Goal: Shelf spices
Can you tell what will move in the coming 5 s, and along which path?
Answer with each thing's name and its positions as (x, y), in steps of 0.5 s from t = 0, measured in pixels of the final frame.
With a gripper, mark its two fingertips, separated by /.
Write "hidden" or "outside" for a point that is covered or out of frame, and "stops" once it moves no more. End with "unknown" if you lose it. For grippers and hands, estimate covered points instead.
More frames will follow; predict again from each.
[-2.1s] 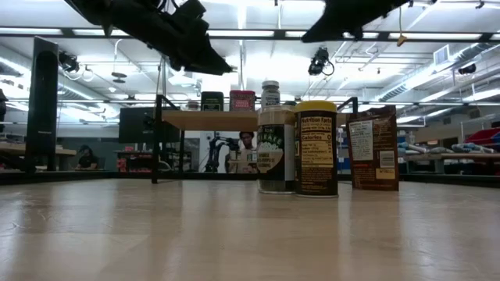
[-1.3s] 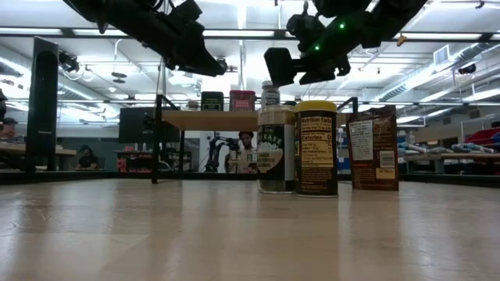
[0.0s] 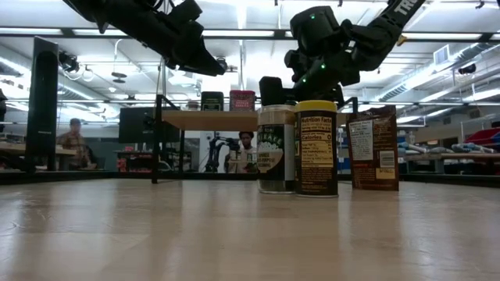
robot's right gripper: (272, 109)/(298, 110) (276, 110)/(294, 110) (273, 108)/(287, 109) (267, 106)/(295, 109) (264, 102)/(291, 108) (268, 105)/(295, 110) (276, 104)/(303, 103) (284, 103)/(311, 99) (291, 103)/(318, 94) (286, 91)/(314, 85) (272, 92)/(300, 93)

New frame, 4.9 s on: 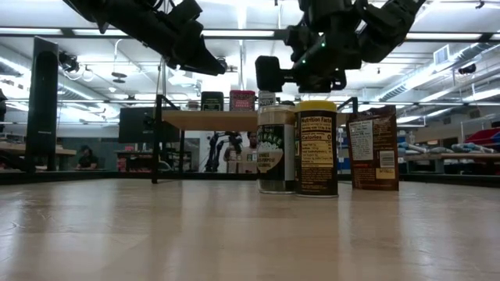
robot's left gripper: (218, 73)/(225, 72) (218, 73)/(225, 71) (218, 73)/(225, 71) (218, 73)/(225, 71) (218, 73)/(225, 71) (221, 68)/(227, 65) (230, 10)/(235, 8) (261, 43)/(261, 43) (270, 76)/(270, 76) (271, 84)/(271, 84) (268, 89)/(268, 89)
robot's right gripper: (271, 89)/(298, 90) (268, 100)/(295, 103) (271, 106)/(297, 108) (274, 110)/(297, 112) (272, 111)/(296, 114) (267, 108)/(291, 111) (271, 80)/(297, 81) (299, 50)/(327, 45) (300, 38)/(328, 35) (300, 38)/(328, 35) (293, 51)/(319, 45)

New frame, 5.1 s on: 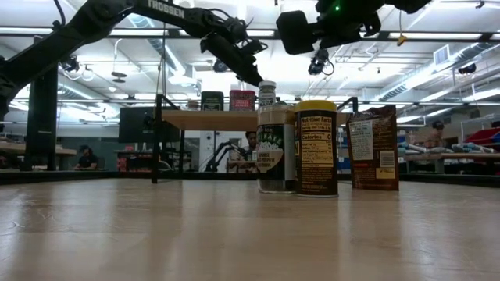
robot's left gripper: (268, 88)/(268, 88) (267, 80)/(267, 80) (270, 88)/(270, 88) (274, 103)/(274, 103) (280, 105)/(280, 105) (280, 108)/(280, 108) (278, 110)/(278, 110) (278, 110)/(278, 110) (271, 111)/(272, 111) (271, 109)/(272, 108) (267, 80)/(268, 78)
robot's right gripper: (293, 52)/(319, 46) (285, 61)/(309, 55) (279, 77)/(301, 73) (277, 80)/(299, 76) stops

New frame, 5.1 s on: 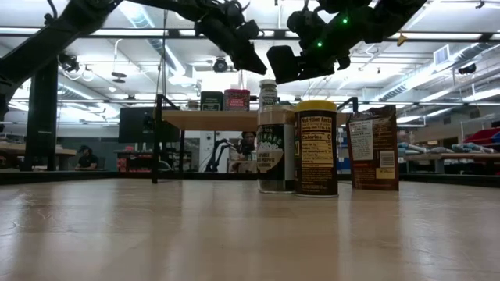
white-capped spice bottle: (268, 98) (268, 98) (268, 98) (267, 97) (266, 97) (265, 96) (262, 95) (258, 93) stops
robot's left gripper: (265, 74)/(266, 71) (263, 81)/(263, 74) (263, 92)/(263, 85) (268, 94)/(268, 88) (270, 92)/(270, 88) (267, 93)/(268, 88) (265, 93)/(266, 88) (258, 91)/(258, 85) (260, 91)/(260, 82) (264, 77)/(264, 68) (279, 62)/(281, 57)
robot's right gripper: (277, 82)/(298, 78) (277, 81)/(298, 78) (276, 81)/(297, 77) (276, 80)/(297, 77) (276, 80)/(297, 77) (276, 80)/(297, 77) (276, 80)/(297, 77) (274, 75)/(295, 72) (274, 74)/(295, 71) (274, 74)/(295, 71) (281, 69)/(304, 64)

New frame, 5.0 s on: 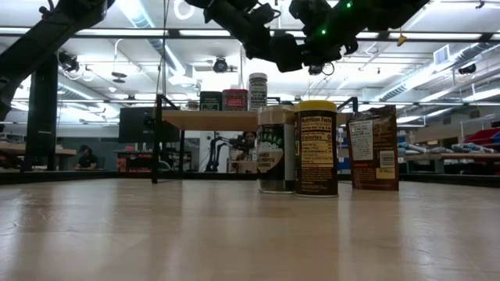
robot's left gripper: (279, 62)/(281, 57) (272, 63)/(272, 63) (269, 54)/(269, 53) (251, 50)/(252, 48) stops
robot's right gripper: (281, 69)/(304, 64) (292, 79)/(300, 78) (281, 82)/(295, 83) (275, 106)/(303, 106) (274, 104)/(303, 108) (273, 108)/(301, 112) (275, 109)/(303, 114) (277, 109)/(302, 114) (280, 110)/(300, 114) (281, 110)/(299, 113) (276, 108)/(299, 113)

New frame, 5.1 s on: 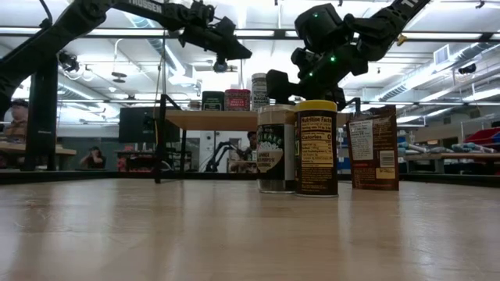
small green-lidded spice jar: (289, 110) (289, 110) (289, 110) (289, 110) (289, 110) (289, 109) (290, 108) (290, 106) (290, 98) (291, 88) (291, 78)
robot's left gripper: (250, 55)/(251, 53) (251, 62)/(252, 59) (250, 62)/(252, 59) (250, 62)/(252, 59) (250, 64)/(251, 62) (250, 78)/(251, 76) (250, 78)/(252, 76) (250, 79)/(252, 76) (250, 79)/(252, 76) (253, 78)/(254, 75) (257, 76)/(258, 73)
robot's right gripper: (275, 108)/(300, 113) (278, 110)/(300, 115) (278, 112)/(298, 116) (279, 112)/(295, 116) (277, 111)/(293, 116) (276, 112)/(291, 116) (276, 111)/(290, 115) (277, 108)/(293, 111) (279, 102)/(295, 104) (282, 93)/(299, 94) (285, 72)/(303, 71)

